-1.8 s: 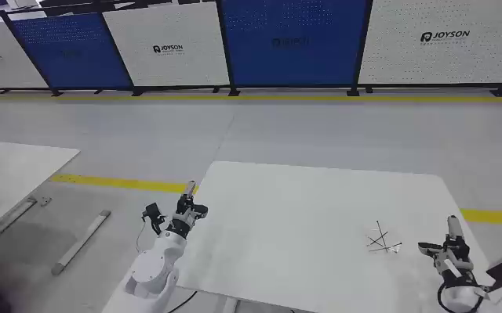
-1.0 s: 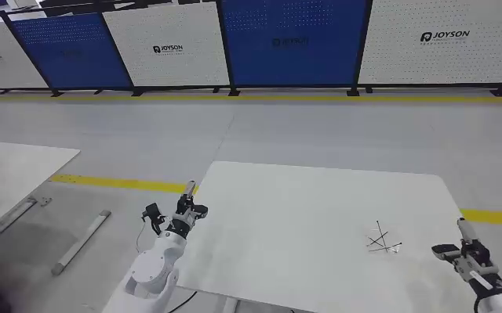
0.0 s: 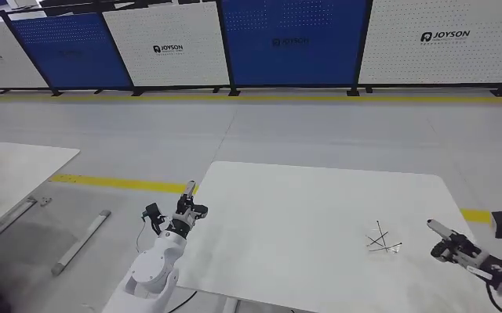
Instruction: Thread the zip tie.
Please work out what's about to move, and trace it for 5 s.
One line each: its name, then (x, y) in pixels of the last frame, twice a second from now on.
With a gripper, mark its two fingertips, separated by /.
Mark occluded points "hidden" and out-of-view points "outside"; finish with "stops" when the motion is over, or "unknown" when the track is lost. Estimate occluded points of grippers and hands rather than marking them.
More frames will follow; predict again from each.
black zip tie: (385, 247) (385, 247) (385, 247) (385, 247) (385, 247) (385, 247) (385, 247) (385, 247) (387, 245) (390, 242) (392, 239)
robot's right gripper: (430, 221)/(435, 247) (430, 218)/(437, 245) (399, 229)/(423, 247) (399, 229)/(423, 247) (382, 235)/(413, 248) (383, 234)/(413, 249) (388, 237)/(408, 249) (393, 241)/(402, 247) (396, 243)/(398, 245) (401, 241)/(401, 241) (409, 238)/(409, 238)

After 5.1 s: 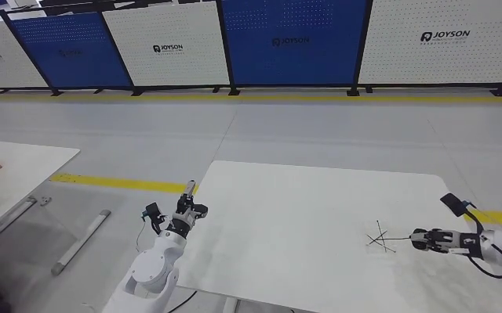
black zip tie: (393, 239) (387, 235) (381, 232) (367, 230) (355, 228) (352, 220) (350, 225) (350, 225) (342, 223) (333, 222) (323, 221)
robot's left gripper: (202, 205)/(193, 179) (202, 205)/(193, 179) (202, 205)/(193, 179) (202, 205)/(193, 179) (202, 205)/(193, 179) (202, 205)/(193, 179) (202, 205)/(193, 179) (218, 213)/(208, 182) (238, 233)/(234, 198) (259, 242)/(250, 201) (276, 242)/(271, 199)
robot's right gripper: (409, 238)/(409, 238) (409, 233)/(409, 233) (395, 230)/(396, 230) (384, 224)/(384, 224) (372, 227)/(372, 227) (369, 218)/(369, 218) (366, 221)/(367, 221) (366, 221)/(367, 221) (367, 221)/(367, 221) (342, 219)/(342, 219) (337, 216)/(337, 215)

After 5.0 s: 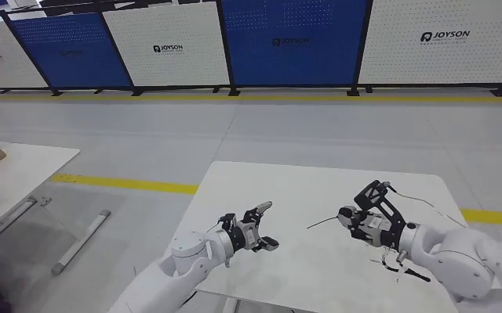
black zip tie: (323, 221) (318, 222) (312, 224) (309, 225) (309, 225) (309, 225) (308, 225) (308, 225) (308, 225) (303, 224) (295, 221)
robot's left gripper: (276, 242)/(271, 199) (294, 244)/(283, 196) (298, 241)/(287, 193) (306, 242)/(291, 194) (311, 246)/(295, 198) (314, 233)/(306, 209) (312, 224)/(310, 219) (314, 234)/(306, 210) (311, 223)/(311, 223) (309, 224)/(309, 223) (301, 217)/(301, 217)
robot's right gripper: (337, 216)/(337, 215) (320, 215)/(321, 215) (318, 216)/(318, 216) (314, 220)/(315, 219) (315, 220)/(315, 219) (315, 220)/(315, 219) (315, 220)/(315, 219) (315, 220)/(315, 219) (315, 220)/(315, 219) (310, 230)/(324, 208) (325, 230)/(349, 208)

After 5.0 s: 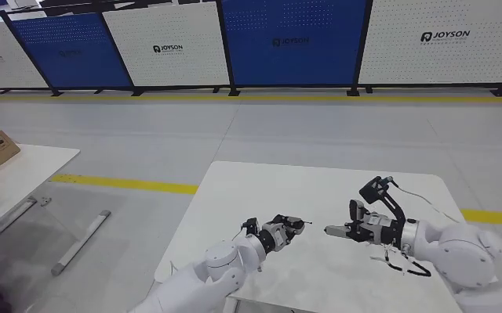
black zip tie: (295, 221) (292, 217) (301, 225) (300, 225) (301, 225) (303, 225) (307, 226) (304, 228) stops
robot's left gripper: (301, 217)/(301, 217) (297, 213)/(297, 212) (305, 221)/(305, 220) (304, 220)/(304, 219) (305, 219)/(305, 219) (307, 220)/(307, 220) (309, 224)/(309, 221) (305, 237)/(302, 210) (307, 232)/(306, 214) (309, 229)/(308, 218) (309, 224)/(309, 224)
robot's right gripper: (325, 230)/(349, 208) (326, 231)/(344, 215) (322, 230)/(330, 227) (319, 232)/(322, 234) (320, 232)/(321, 236) (314, 232)/(315, 235) (314, 232)/(314, 232) stops

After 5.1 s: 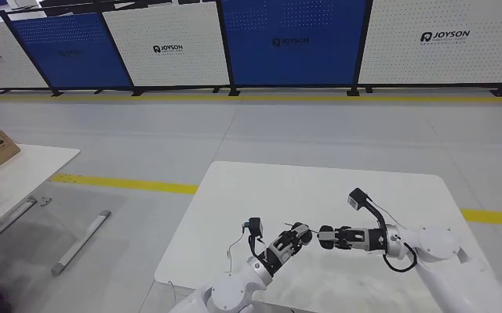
black zip tie: (302, 228) (299, 227) (300, 230) (299, 226) (298, 218) (299, 215) (301, 212) (302, 211) (304, 221) stops
robot's left gripper: (309, 224)/(309, 224) (305, 223)/(305, 223) (306, 227)/(306, 226) (305, 226)/(305, 226) (305, 208)/(305, 208) (304, 209)/(304, 209) (297, 218)/(297, 217) (309, 206)/(309, 205) (310, 217)/(310, 217) stops
robot's right gripper: (316, 236)/(316, 236) (327, 228)/(327, 235) (346, 223)/(341, 235) (358, 242)/(363, 243) (358, 242)/(363, 243) (358, 242)/(363, 243) (358, 242)/(363, 243) (358, 242)/(363, 243) (358, 242)/(363, 243) (356, 243)/(362, 243) (353, 232)/(379, 234)

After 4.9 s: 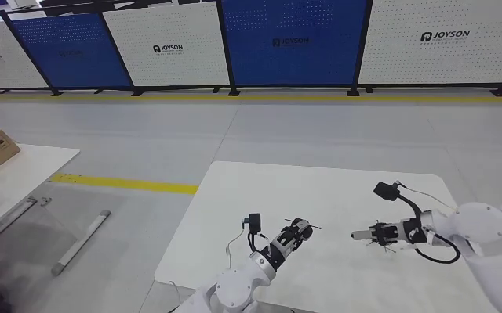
robot's right gripper: (352, 236)/(376, 236) (355, 230)/(385, 233) (358, 226)/(397, 233) (359, 226)/(402, 232) (362, 229)/(402, 233) (377, 235)/(385, 236) (376, 234)/(388, 236) (361, 224)/(398, 228) (364, 219)/(396, 221) (358, 215)/(401, 211) (357, 223)/(396, 214)

